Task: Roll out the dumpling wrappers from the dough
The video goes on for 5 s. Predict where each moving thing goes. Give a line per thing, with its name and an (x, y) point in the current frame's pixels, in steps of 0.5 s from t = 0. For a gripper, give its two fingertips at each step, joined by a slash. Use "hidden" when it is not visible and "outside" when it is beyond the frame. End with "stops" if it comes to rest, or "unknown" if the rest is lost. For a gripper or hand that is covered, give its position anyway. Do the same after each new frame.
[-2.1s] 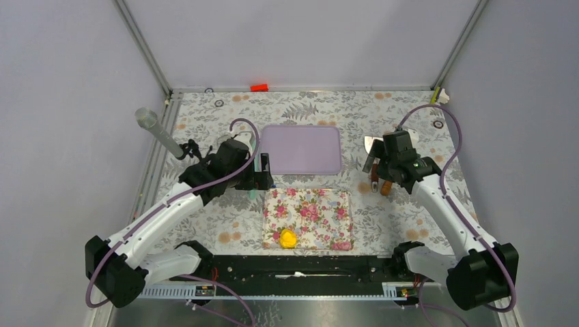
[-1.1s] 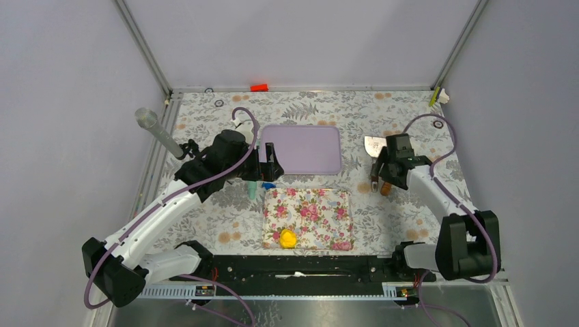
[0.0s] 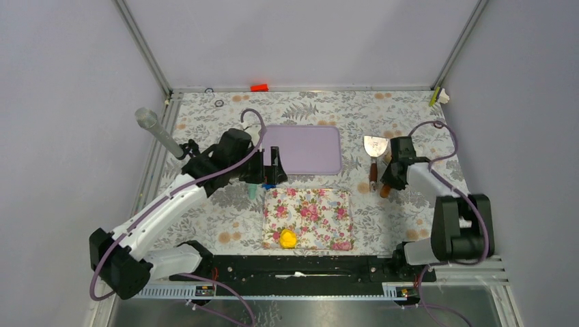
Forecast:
wooden roller with handle: (390, 171) (353, 164) (327, 168) (310, 177) (304, 179) (301, 179) (299, 176) (298, 172) (297, 140) (298, 131) (298, 132)
robot's left gripper: (263, 176)/(287, 178) (270, 156)/(291, 152) (278, 158)/(294, 150) (283, 166)/(298, 154) (286, 179)/(300, 165) (289, 180)/(300, 169) (295, 182)/(302, 176) (297, 173)/(302, 167) (297, 135)/(295, 130) (293, 132)/(289, 127) (293, 134)/(289, 129)
robot's right gripper: (386, 182)/(391, 185) (371, 166)/(377, 169) (326, 181)/(332, 179) (320, 190)/(324, 187) (314, 190)/(318, 186) (313, 191)/(317, 186) (313, 191)/(316, 186) (311, 187)/(329, 172) (341, 145)/(353, 150) (339, 140)/(338, 141) (328, 145)/(325, 143)

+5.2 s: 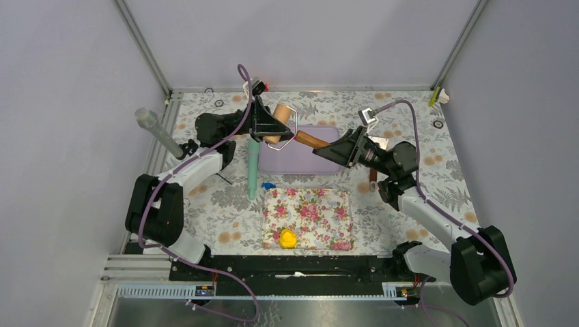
wooden roller with handle: (298, 133) (298, 134) (298, 134) (302, 150) (306, 166) (306, 183) (302, 200) (299, 216) (298, 218) (291, 218) (296, 221)
yellow dough: (288, 238) (288, 238) (288, 238) (288, 238) (288, 238) (288, 237) (290, 234) (291, 232) (294, 230) (296, 230) (307, 227)
robot's left gripper: (293, 134)/(290, 129) (294, 135)/(291, 130) (294, 136)/(291, 130) (295, 138)/(290, 128) (260, 133)/(276, 124) (238, 216)/(262, 209) (225, 197)/(249, 187) (226, 197)/(250, 187) (233, 199)/(256, 190) (234, 204)/(257, 195) (232, 205)/(255, 196)
robot's right gripper: (316, 150)/(314, 149) (313, 146)/(311, 146) (312, 140)/(311, 141) (312, 142)/(312, 142) (321, 158)/(325, 159) (315, 199)/(320, 201) (301, 227)/(307, 226) (305, 214)/(311, 212) (323, 205)/(331, 203) (303, 201)/(310, 198) (297, 216)/(304, 212)

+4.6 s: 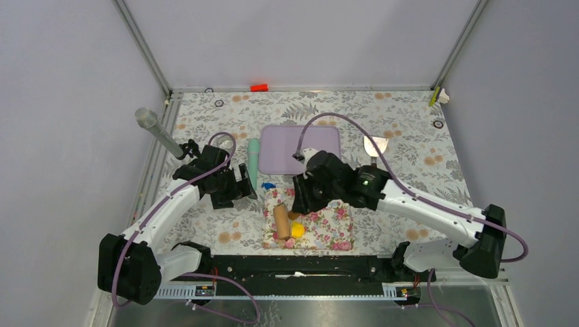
wooden roller with handle: (289, 218) (298, 222) (304, 218) (322, 208) (323, 212) (322, 215) (328, 221) (328, 222) (322, 217) (326, 218) (317, 211)
yellow dough: (297, 230) (311, 226) (319, 224) (312, 225) stops
robot's left gripper: (233, 205)/(256, 196) (232, 205)/(255, 196) (232, 205)/(255, 196) (243, 213)/(265, 207) (252, 221)/(268, 219) (262, 219)/(266, 218) (265, 219)/(266, 219) (265, 219)/(266, 219) (265, 219)/(266, 219) (265, 219)/(266, 219) (260, 220)/(270, 218)
robot's right gripper: (293, 209)/(300, 206) (301, 214)/(308, 210) (302, 208)/(308, 204) (327, 202)/(336, 200) (325, 204)/(334, 203) (328, 209)/(336, 208) (326, 209)/(334, 209) (332, 206)/(341, 205) (320, 205)/(329, 203) (326, 211)/(335, 209) (314, 198)/(323, 196)

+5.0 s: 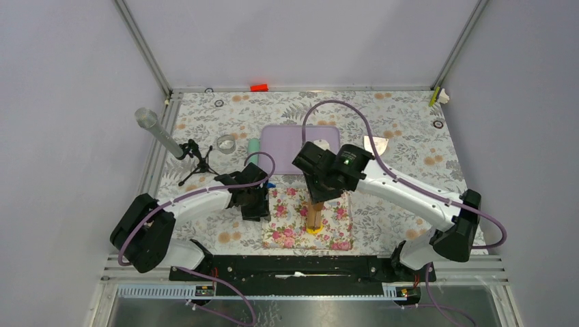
wooden roller with handle: (316, 210) (318, 214) (312, 212) (311, 213) (317, 210) (321, 200) (320, 202) (321, 210) (317, 208) (317, 209) (321, 212)
yellow dough: (314, 226) (310, 226) (307, 227) (307, 226) (309, 224) (315, 211) (314, 218) stops
robot's left gripper: (259, 220)/(269, 218) (258, 213)/(270, 212) (257, 205)/(269, 204) (249, 220)/(260, 218) (264, 216)/(264, 216) (267, 216)/(268, 216) (266, 219)/(267, 219) (256, 217)/(270, 215) (253, 202)/(268, 200) stops
robot's right gripper: (315, 200)/(323, 197) (317, 211)/(325, 208) (310, 200)/(318, 198) (308, 203)/(316, 200) (317, 200)/(326, 197) (323, 191)/(331, 189) (322, 194)/(331, 192) (322, 200)/(330, 198) (316, 196)/(325, 194) (317, 199)/(325, 197) (320, 202)/(328, 200)

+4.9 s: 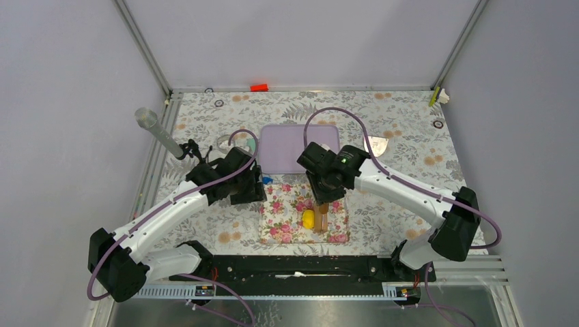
wooden roller with handle: (322, 212) (315, 209) (311, 208) (310, 209) (310, 209) (311, 210) (310, 210) (307, 210) (308, 210) (313, 210) (317, 210)
yellow dough: (309, 219) (309, 219) (310, 219) (310, 219) (309, 219) (309, 219) (311, 219) (311, 219) (312, 220) (317, 220) (321, 220)
robot's left gripper: (250, 201)/(265, 198) (250, 200)/(265, 198) (248, 199)/(264, 197) (248, 199)/(263, 196) (248, 199)/(263, 197) (248, 199)/(263, 197) (247, 201)/(262, 199) (247, 201)/(262, 199) (248, 202)/(263, 200) (249, 203)/(264, 201) (254, 212)/(268, 210)
robot's right gripper: (320, 203)/(328, 200) (314, 191)/(323, 189) (309, 198)/(317, 195) (307, 199)/(315, 196) (310, 200)/(318, 197) (311, 201)/(319, 199) (310, 202)/(318, 199) (309, 203)/(317, 200) (312, 204)/(320, 203) (319, 205)/(327, 203) (319, 205)/(328, 203)

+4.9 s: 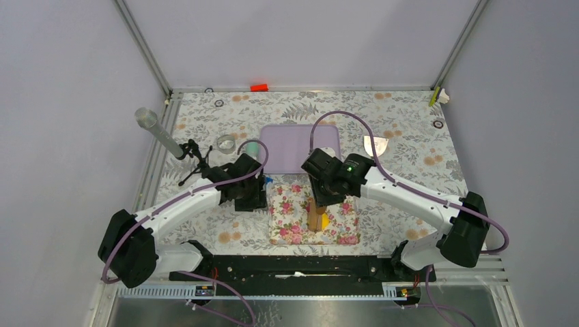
wooden roller with handle: (317, 210) (317, 210) (322, 212) (329, 214) (328, 216) (314, 207) (324, 204) (351, 218) (348, 220) (337, 213) (341, 204)
robot's left gripper: (253, 210)/(267, 208) (261, 219)/(272, 218) (272, 216)/(273, 216) stops
robot's right gripper: (320, 205)/(328, 203) (319, 205)/(328, 203) (322, 206)/(331, 205) (332, 207)/(340, 205) (328, 210)/(336, 208) (311, 196)/(319, 194) (320, 195)/(328, 193) (357, 212)/(366, 212) (346, 212)/(355, 212) (335, 204)/(343, 203) (340, 196)/(348, 196)

